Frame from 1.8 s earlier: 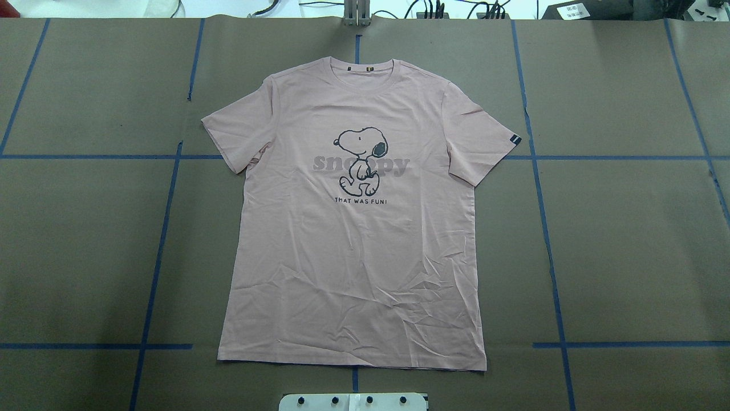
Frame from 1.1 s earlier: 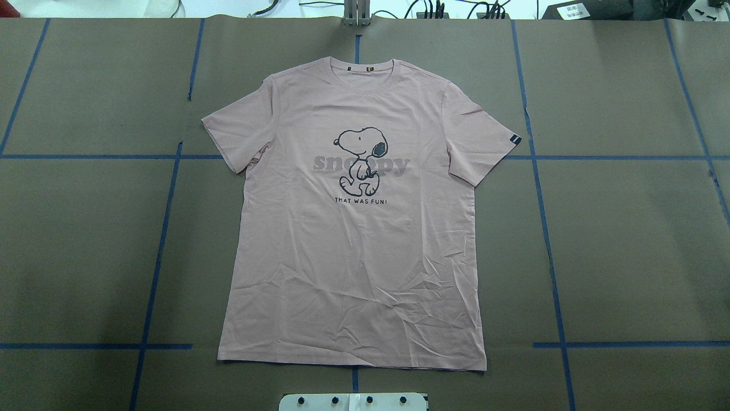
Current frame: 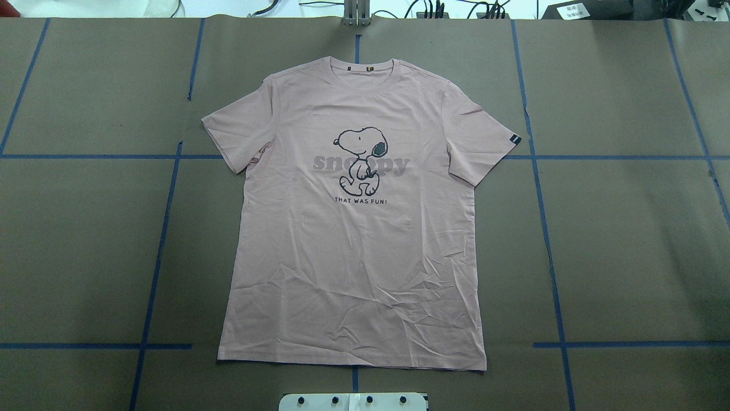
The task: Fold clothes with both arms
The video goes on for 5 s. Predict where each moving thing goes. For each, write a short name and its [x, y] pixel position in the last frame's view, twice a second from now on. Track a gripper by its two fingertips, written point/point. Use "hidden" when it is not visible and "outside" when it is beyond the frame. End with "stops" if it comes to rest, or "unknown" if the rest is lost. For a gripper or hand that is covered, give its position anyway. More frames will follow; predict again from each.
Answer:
robot's left gripper: outside outside outside/[2, 73] outside/[1, 73] outside/[2, 73] outside/[2, 72] outside/[2, 72] outside/[1, 73] outside/[1, 73] outside/[7, 68] [78, 65]/[102, 80]
robot's right gripper: outside [628, 96]/[667, 99] [527, 113]/[556, 117] [507, 120]/[531, 123] [502, 131]/[524, 133] [503, 135]/[520, 136] [506, 132]/[506, 132] [466, 113]/[467, 113] [426, 115]/[429, 116] [413, 110]/[439, 115] [483, 71]/[526, 72]

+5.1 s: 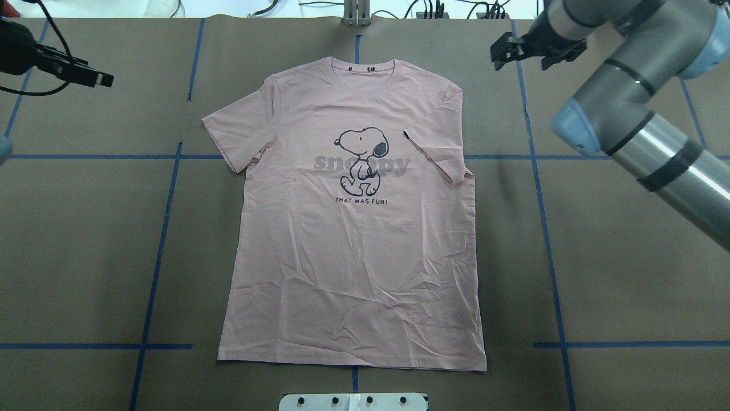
robot's left gripper: [88, 68]/[112, 82] [160, 80]/[185, 89] [198, 88]/[220, 94] [208, 104]/[228, 108] [205, 110]/[224, 114] [207, 113]/[220, 116] [215, 113]/[216, 113] [238, 106]/[238, 106] [295, 115]/[295, 115] [295, 113]/[314, 115] [271, 129]/[313, 135]
robot's right gripper: [498, 67]/[541, 67] [613, 70]/[653, 62] [638, 81]/[677, 72] [639, 81]/[678, 72] [639, 81]/[678, 72] [640, 82]/[679, 73] [640, 83]/[679, 74] [640, 82]/[679, 73] [638, 81]/[677, 72] [631, 79]/[670, 71] [568, 122]/[610, 125]

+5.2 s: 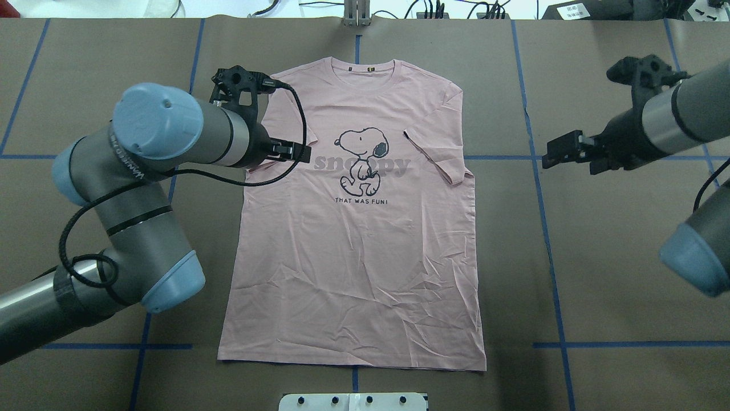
robot's left gripper: [261, 148]/[304, 155] [237, 222]/[280, 230] [216, 298]/[252, 301] [219, 340]/[251, 342] [222, 352]/[250, 353] [217, 352]/[246, 353] [214, 353]/[240, 354] [225, 355]/[231, 355] [230, 355]/[231, 355] [236, 356]/[237, 356] [237, 357]/[238, 357]
robot's right gripper: [543, 164]/[587, 169] [481, 287]/[526, 297] [477, 326]/[520, 335] [478, 329]/[520, 337] [477, 329]/[520, 337] [478, 331]/[520, 338] [478, 331]/[521, 338] [478, 331]/[521, 339] [476, 335]/[516, 344] [472, 346]/[501, 353] [470, 349]/[498, 355]

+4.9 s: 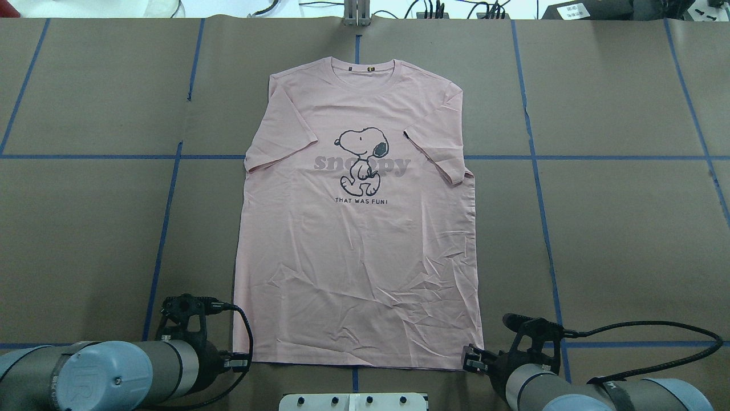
pink Snoopy T-shirt: [359, 219] [359, 219] [359, 219] [359, 219] [365, 230] [371, 271] [369, 238] [368, 208] [368, 197] [366, 192] [365, 190]
robot's left gripper: [237, 357]/[238, 357] [237, 357]/[238, 357] [237, 357]/[238, 357] [238, 358]/[239, 358] [247, 363]/[248, 363] [203, 364]/[205, 364] [219, 268]/[220, 268] [237, 169]/[238, 170] [251, 124]/[251, 124] [251, 117]/[251, 117] [238, 118]/[256, 122]
robot's right gripper: [470, 349]/[498, 355] [472, 355]/[494, 359] [476, 361]/[487, 363] [481, 362]/[482, 362] [500, 363]/[500, 363] [554, 385]/[554, 386] [534, 316]/[535, 317] [494, 205]/[495, 205] [486, 139]/[486, 140] [471, 122]/[472, 122] [477, 110]/[489, 113]

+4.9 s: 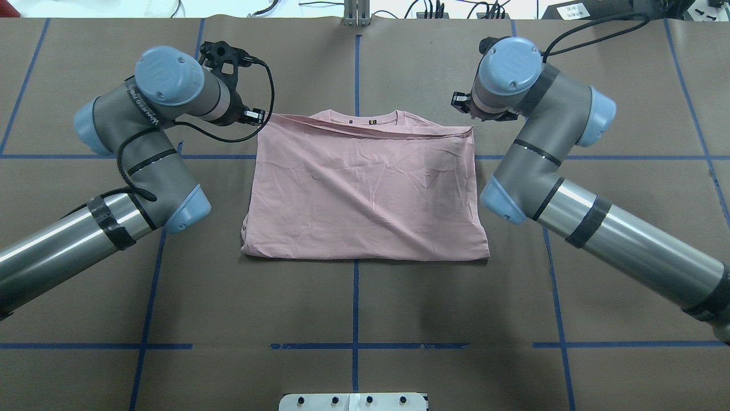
pink Snoopy T-shirt: [365, 190] [365, 190] [365, 190] [365, 190] [365, 190] [365, 190] [363, 187] [350, 179] [328, 162] [312, 146] [303, 142]
robot's left gripper: [242, 118]/[253, 121] [218, 136]/[256, 146] [209, 214]/[245, 219] [241, 254]/[259, 255] [243, 254]/[261, 256] [242, 254]/[259, 255] [248, 249]/[249, 249] [216, 195]/[216, 195] [213, 112]/[214, 113] [201, 73]/[201, 73] [205, 70]/[227, 78]
robot's right gripper: [476, 116]/[482, 117] [485, 96]/[519, 100] [491, 100]/[533, 104] [492, 100]/[534, 105] [493, 101]/[535, 106] [494, 101]/[536, 106] [495, 101]/[536, 106] [493, 102]/[534, 107] [492, 102]/[534, 107] [489, 101]/[530, 107] [438, 115]/[476, 125]

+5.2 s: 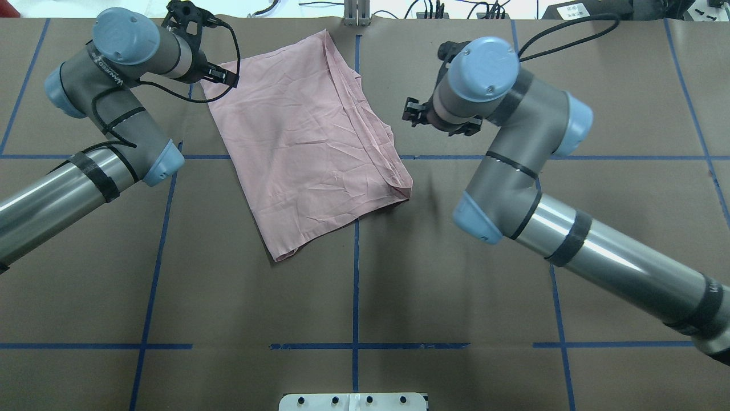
pink Snoopy T-shirt: [303, 142] [303, 142] [303, 142] [303, 142] [303, 142] [304, 142] [311, 149] [324, 163] [341, 179] [358, 196] [363, 201]
robot's left gripper: [202, 71]/[232, 82] [192, 76]/[228, 88] [190, 79]/[226, 91] [190, 79]/[226, 91] [190, 80]/[226, 91] [190, 80]/[226, 91] [190, 80]/[226, 91] [192, 80]/[228, 91] [202, 83]/[238, 94] [234, 115]/[270, 121] [243, 210]/[280, 210]
robot's right gripper: [414, 123]/[449, 132] [379, 138]/[404, 143] [380, 148]/[398, 151] [383, 155]/[401, 158] [384, 160]/[402, 163] [387, 162]/[395, 163] [390, 164]/[391, 164] [408, 205]/[409, 205] [436, 241]/[438, 241] [438, 247]/[463, 250] [433, 248]/[477, 254]

